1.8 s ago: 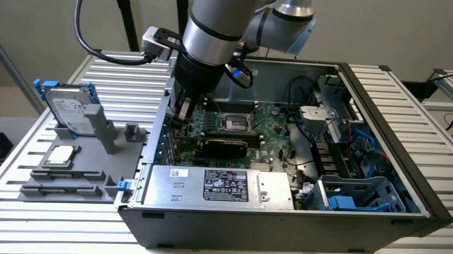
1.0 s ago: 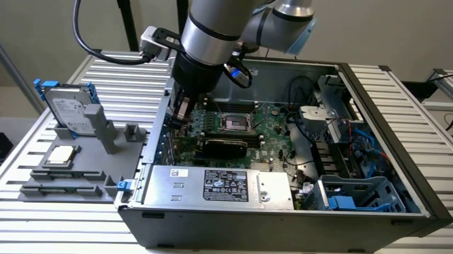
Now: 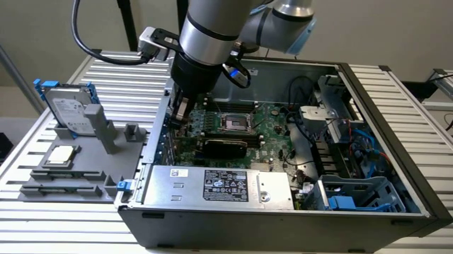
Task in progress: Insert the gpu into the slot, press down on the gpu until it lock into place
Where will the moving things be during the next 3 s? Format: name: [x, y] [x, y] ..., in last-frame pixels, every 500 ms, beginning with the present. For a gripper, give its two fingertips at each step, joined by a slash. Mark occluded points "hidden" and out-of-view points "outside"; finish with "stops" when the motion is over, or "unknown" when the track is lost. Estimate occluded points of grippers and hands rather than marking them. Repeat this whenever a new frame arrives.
gripper: [176, 126]/[176, 126] [181, 124]/[181, 124] [191, 124]/[191, 124] [201, 125]/[201, 125] [210, 126]/[210, 127] [219, 127]/[219, 127] [219, 127]/[219, 127]

